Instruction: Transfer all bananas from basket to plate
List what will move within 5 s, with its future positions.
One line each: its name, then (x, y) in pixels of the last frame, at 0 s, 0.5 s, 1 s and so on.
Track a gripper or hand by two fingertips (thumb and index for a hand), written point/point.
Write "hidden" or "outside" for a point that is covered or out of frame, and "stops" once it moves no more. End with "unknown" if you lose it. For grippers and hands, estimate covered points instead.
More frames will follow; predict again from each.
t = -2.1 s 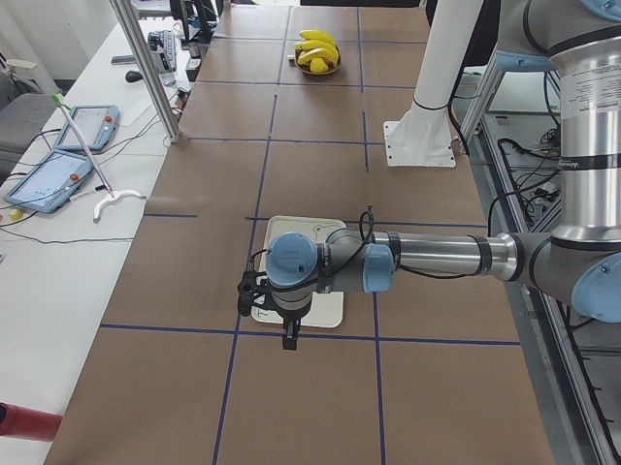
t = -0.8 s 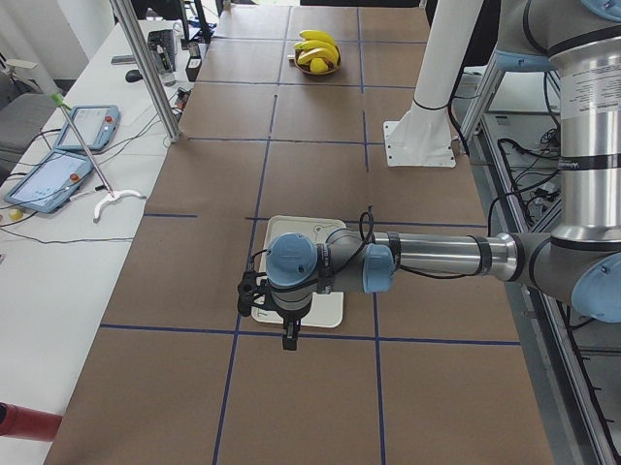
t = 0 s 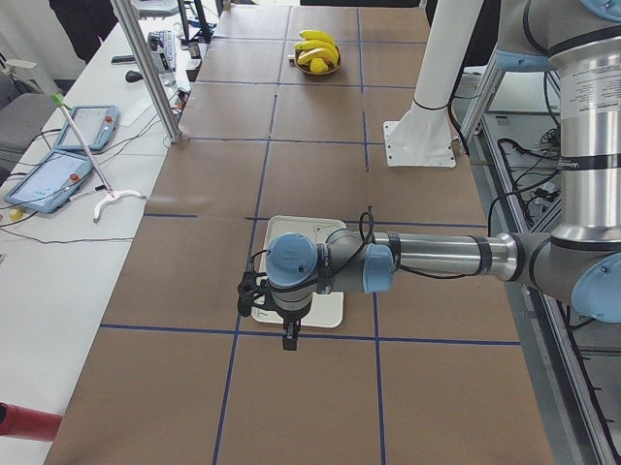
hand on the left: outside outside outside outside outside outside outside (84, 46)/(82, 52) (87, 29)/(85, 32) (90, 12)/(88, 11) (91, 3)/(89, 0)
hand on the right: outside outside outside outside outside outside (50, 71)/(55, 77) (98, 51)/(108, 54) (108, 53)/(119, 56) (119, 55)/(129, 57) (124, 56)/(135, 58)
robot's left gripper: (292, 340)/(296, 303) (292, 339)/(296, 302) (291, 336)/(295, 299) (290, 336)/(295, 299) (291, 336)/(295, 299) (291, 336)/(295, 299) (291, 336)/(295, 299) (291, 336)/(295, 299) (291, 336)/(295, 299) (288, 334)/(293, 297) (285, 329)/(290, 293)
robot's right gripper: (305, 0)/outside outside (306, 4)/outside (309, 19)/(311, 15) (317, 28)/(318, 23) (322, 34)/(322, 27) (324, 38)/(324, 31) (324, 39)/(324, 33) (324, 39)/(324, 36) (324, 33)/(324, 30) (326, 19)/(326, 18)

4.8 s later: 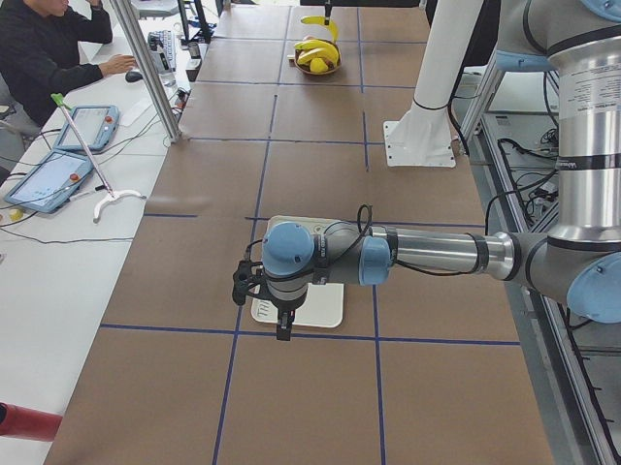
yellow banana: (322, 24) (313, 28) (303, 32) (294, 36) (298, 54) (303, 74) (310, 81) (318, 88) stops
robot's left gripper: (287, 331)/(292, 294) (284, 328)/(290, 291) (280, 321)/(286, 285) (256, 274)/(263, 242) (256, 217)/(258, 188) (269, 164)/(266, 136) (289, 120)/(285, 94) (298, 106)/(294, 79) (309, 98)/(306, 73) (312, 97)/(309, 72) (310, 95)/(309, 79)
robot's right gripper: (326, 26)/(326, 24) (324, 10)/(325, 9) (307, 8)/(308, 6) (299, 35)/(299, 34) (300, 61)/(301, 60) (307, 74)/(308, 74) (318, 83)/(318, 84) (322, 88)/(322, 89) stops

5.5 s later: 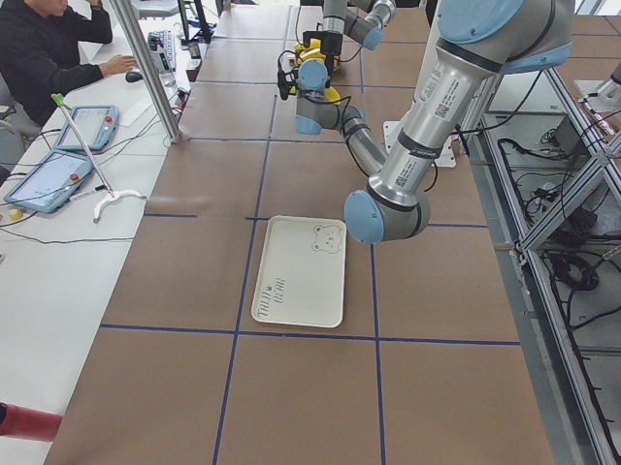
yellow banana: (320, 93) (305, 112) (294, 143) (295, 202) (296, 260) (295, 282) (294, 293) stops
robot's left gripper: (308, 94)/(306, 83) (301, 101)/(299, 91) (282, 148)/(280, 139) (280, 226)/(278, 216) (286, 273)/(282, 263) (287, 292)/(284, 282) (285, 299)/(282, 288) (279, 295)/(273, 269) (268, 261)/(264, 234) (267, 246)/(261, 219) (271, 235)/(265, 210)
robot's right gripper: (325, 88)/(325, 91) (326, 80)/(325, 85) (323, 71)/(323, 76) (313, 69)/(315, 72) (308, 67)/(310, 70) (308, 67)/(310, 70) (307, 67)/(309, 70) (303, 63)/(307, 65) (306, 54)/(308, 53) (317, 46)/(318, 42) (322, 48)/(322, 42)

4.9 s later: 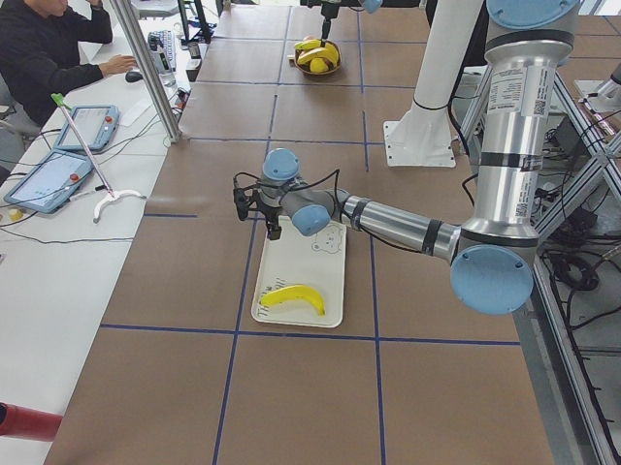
yellow banana: (317, 55) (317, 55) (317, 55) (317, 55) (315, 54) (310, 51) (306, 49) (316, 66) (327, 84) (331, 92) (332, 93)
robot's left gripper: (270, 237)/(264, 211) (272, 232)/(266, 206) (271, 229)/(265, 204) (271, 228)/(265, 203) (271, 228)/(265, 202) (272, 227)/(266, 201) (275, 199)/(268, 174) (287, 158)/(278, 133) (297, 128)/(287, 105) (311, 113)/(302, 90) (322, 107)/(314, 84)
robot's right gripper: (321, 47)/(322, 41) (322, 52)/(323, 45) (322, 54)/(323, 47) (322, 57)/(323, 50) (322, 57)/(323, 54) (320, 45)/(321, 43) (310, 49)/(310, 49) (313, 69)/(314, 70) (331, 89)/(332, 91) (337, 93)/(337, 94) (339, 93)/(339, 95)

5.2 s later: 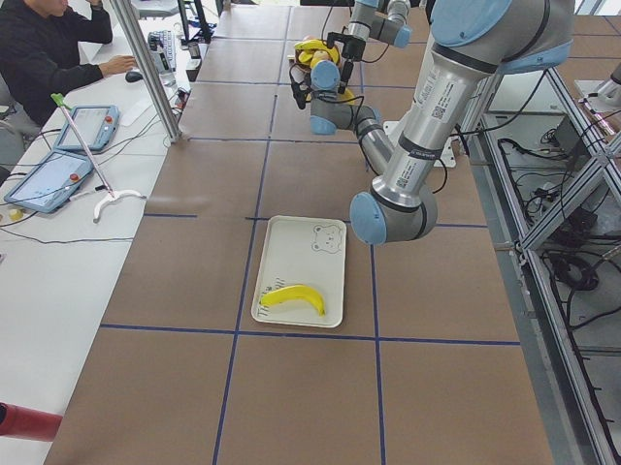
yellow banana: (332, 94) (331, 94) (331, 94) (322, 121) (311, 171) (299, 221) (296, 249) (296, 260) (297, 266) stops
robot's left gripper: (325, 107)/(317, 84) (326, 101)/(322, 89) (324, 100)/(321, 92) (308, 119)/(306, 111) (293, 174)/(292, 166) (293, 229)/(291, 221) (290, 256)/(288, 248) (289, 268)/(287, 260) (291, 272)/(289, 263) (289, 276)/(284, 253) (281, 251)/(279, 225)
robot's right gripper: (339, 93)/(339, 95) (339, 93)/(339, 94) (340, 89)/(339, 92) (340, 82)/(339, 87) (335, 81)/(335, 85) (331, 81)/(332, 84) (330, 81)/(331, 84) (330, 81)/(331, 84) (330, 81)/(331, 84) (327, 79)/(328, 82) (316, 72)/(318, 73)

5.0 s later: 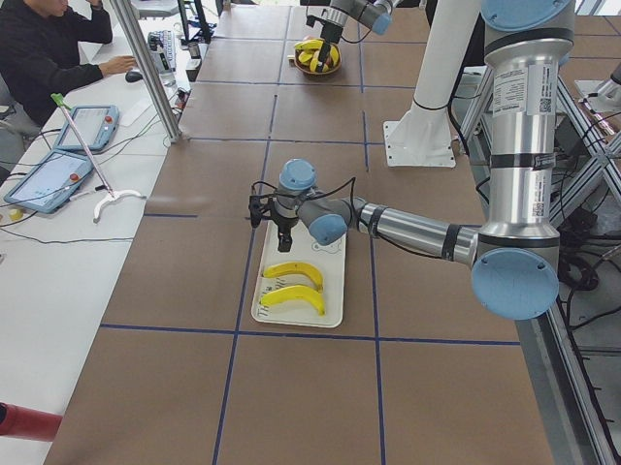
yellow banana: (318, 46) (318, 46) (318, 46) (318, 46) (318, 46) (318, 46) (318, 46) (318, 46) (317, 46) (309, 45) (303, 45)
robot's left gripper: (281, 249)/(279, 223) (282, 224)/(281, 199) (291, 196)/(290, 172) (293, 184)/(291, 160) (293, 182)/(291, 158) (293, 182)/(291, 157) (293, 183)/(291, 158) (294, 183)/(291, 159) (294, 183)/(292, 159) (294, 182)/(292, 158) (294, 173)/(291, 148)
robot's right gripper: (316, 72)/(318, 72) (319, 62)/(320, 60) (321, 48)/(322, 46) (324, 43)/(326, 38) (326, 46)/(329, 40) (326, 47)/(328, 41) (324, 49)/(327, 44) (325, 49)/(326, 46) (324, 45)/(326, 43) (320, 30)/(322, 30) (304, 49)/(305, 50)

